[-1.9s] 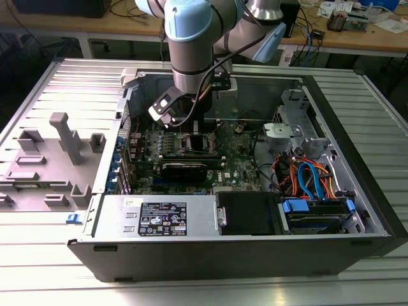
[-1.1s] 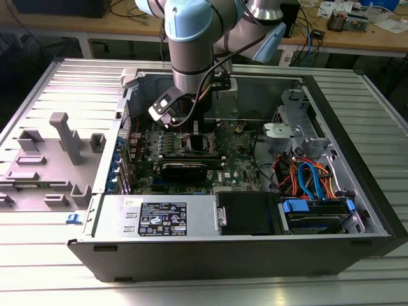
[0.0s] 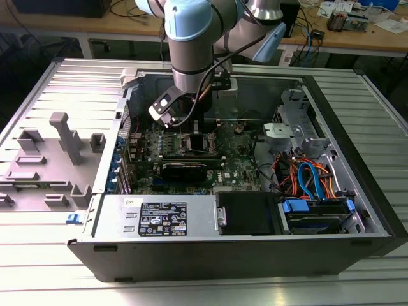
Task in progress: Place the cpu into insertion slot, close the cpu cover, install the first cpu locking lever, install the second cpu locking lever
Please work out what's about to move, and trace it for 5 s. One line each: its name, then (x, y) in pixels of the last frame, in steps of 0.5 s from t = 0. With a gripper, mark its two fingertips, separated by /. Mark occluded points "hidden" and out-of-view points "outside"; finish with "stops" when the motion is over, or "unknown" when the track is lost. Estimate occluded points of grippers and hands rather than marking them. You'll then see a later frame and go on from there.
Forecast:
gripper: (198, 151)/(198, 134) (198, 152)/(198, 135) (198, 150)/(198, 137) (198, 150)/(198, 137) (198, 151)/(198, 136) (199, 149)/(198, 134) (199, 144)/(199, 131) (200, 137)/(200, 133) stops

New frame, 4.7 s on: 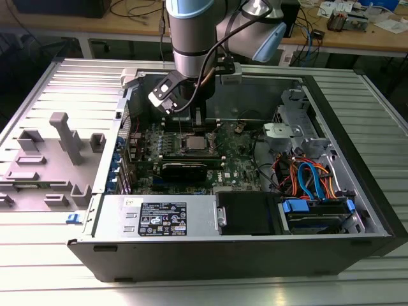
gripper: (200, 135)/(200, 135) (200, 135)/(200, 134) (200, 135)/(200, 134) (200, 135)/(200, 134) (200, 135)/(200, 134) (200, 135)/(200, 134) (200, 132)/(200, 131) (202, 131)/(202, 131) (202, 131)/(202, 131) (202, 129)/(202, 128) (207, 126)/(207, 126)

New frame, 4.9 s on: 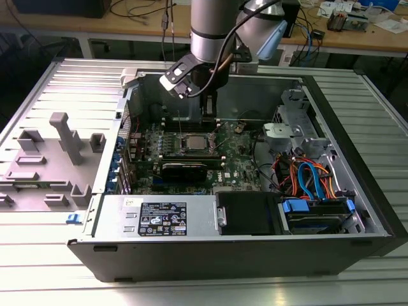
gripper: (205, 126)/(205, 126) (214, 126)/(214, 126) (215, 126)/(215, 126) (217, 124)/(217, 123) (228, 124)/(228, 123) (236, 125)/(236, 125) (237, 128)/(237, 127) (237, 128)/(237, 128) (236, 129)/(236, 128) (235, 132)/(235, 132) (235, 132)/(235, 132)

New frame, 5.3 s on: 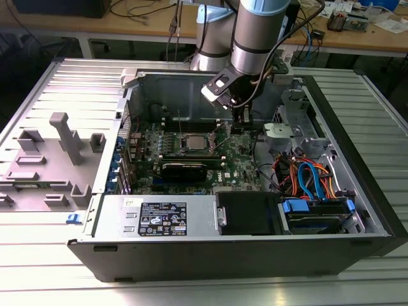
gripper: (235, 132)/(235, 132) (235, 132)/(235, 132) (234, 132)/(234, 132) (230, 132)/(230, 132) (229, 132)/(229, 132) (229, 132)/(229, 132) (229, 132)/(228, 132) (228, 132)/(228, 132) (228, 132)/(227, 132) (226, 132)/(226, 132) (224, 132)/(224, 132)

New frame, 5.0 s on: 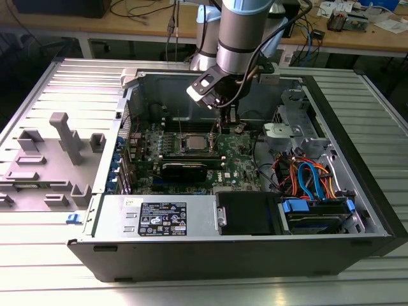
metal CPU socket cover: (215, 133) (215, 133) (214, 133) (214, 132) (214, 132) (213, 132) (212, 132) (211, 132) (209, 134) (196, 142) (196, 142)

